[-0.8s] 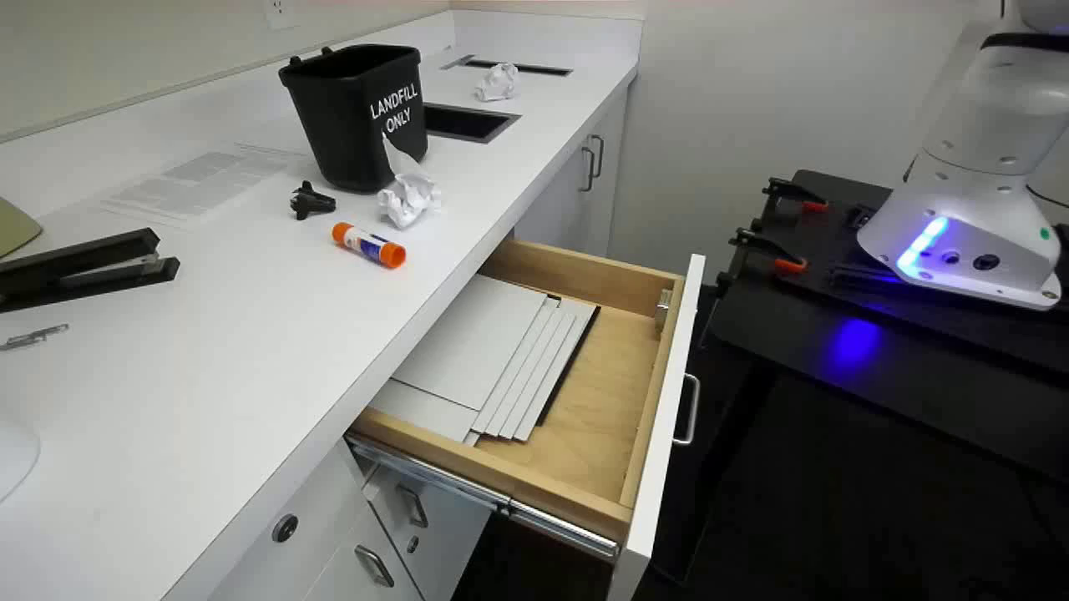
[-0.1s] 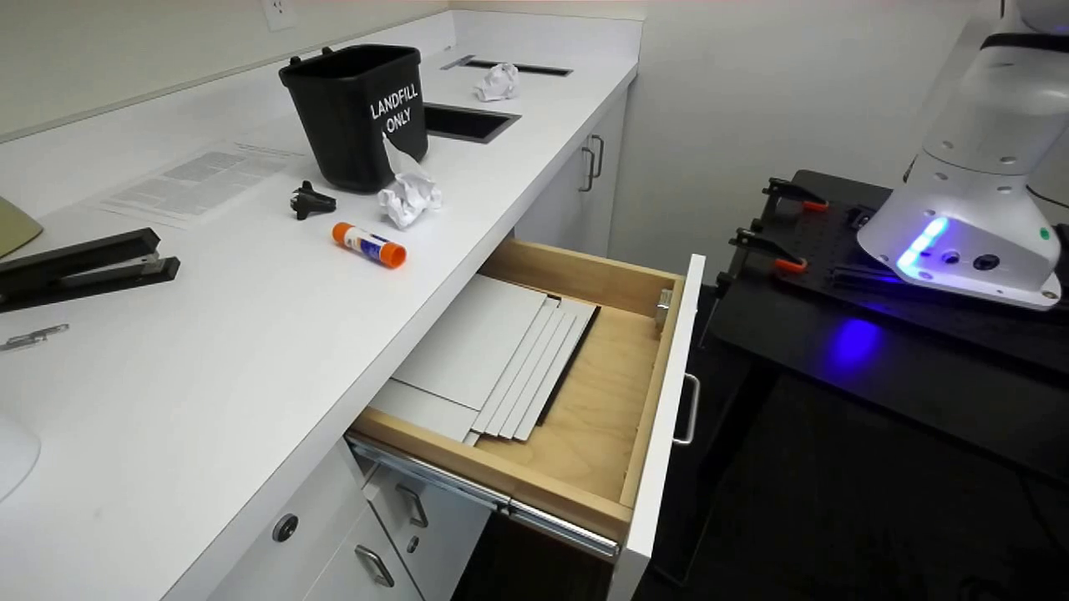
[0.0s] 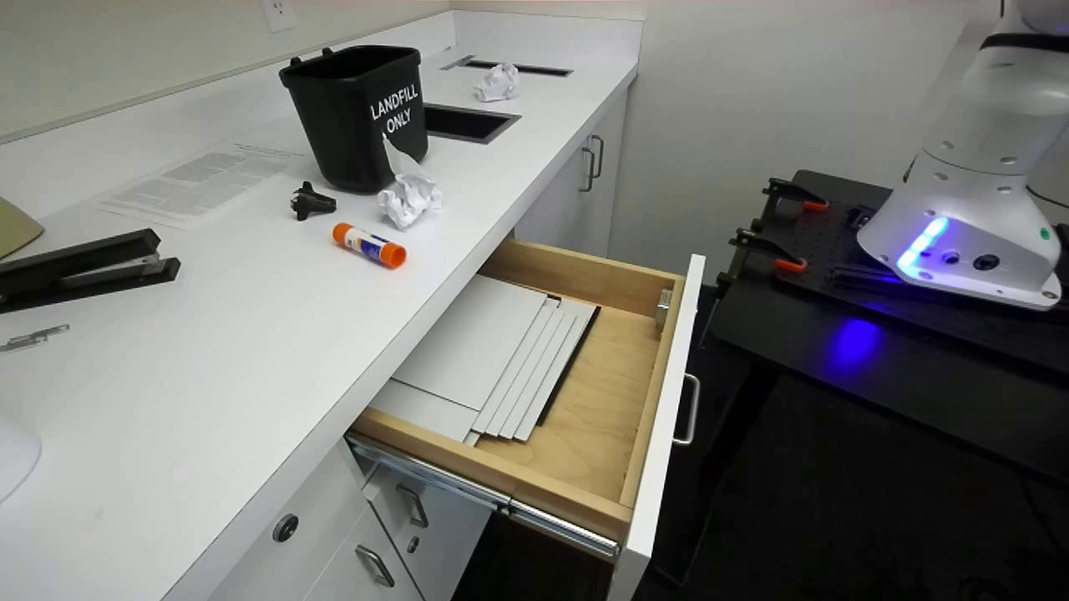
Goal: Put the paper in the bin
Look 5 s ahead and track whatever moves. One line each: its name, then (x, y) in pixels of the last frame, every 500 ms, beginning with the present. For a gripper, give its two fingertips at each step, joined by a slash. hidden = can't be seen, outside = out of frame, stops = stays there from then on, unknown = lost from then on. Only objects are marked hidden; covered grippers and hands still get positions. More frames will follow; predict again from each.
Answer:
crumpled white paper: (496, 82) (496, 82) (496, 82) (496, 82) (496, 82) (496, 82) (496, 82) (496, 82) (495, 78) (493, 68) (490, 57)
black robot gripper: outside outside outside outside (545, 17)/(550, 3) (533, 41)/(539, 27) (524, 58)/(531, 43) (517, 72)/(524, 55) (510, 80)/(516, 63) (507, 72)/(512, 59) (504, 63)/(508, 55)

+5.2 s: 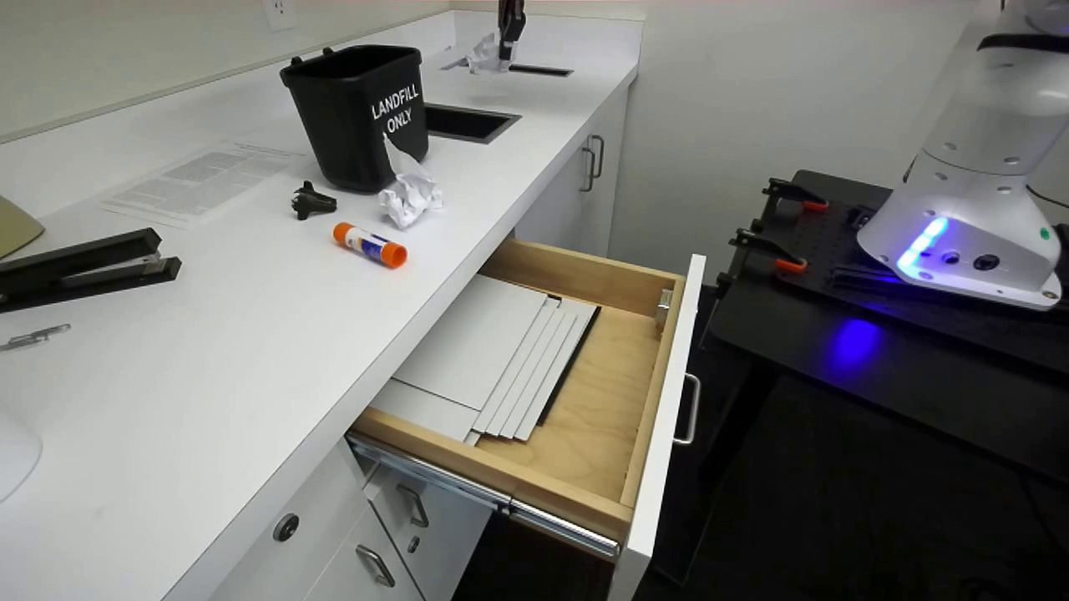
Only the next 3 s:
crumpled white paper: (489, 53) (479, 6) (474, 0) hidden hidden hidden hidden
black robot gripper: (503, 60)/(506, 53) (503, 7)/(506, 2) outside outside outside outside outside

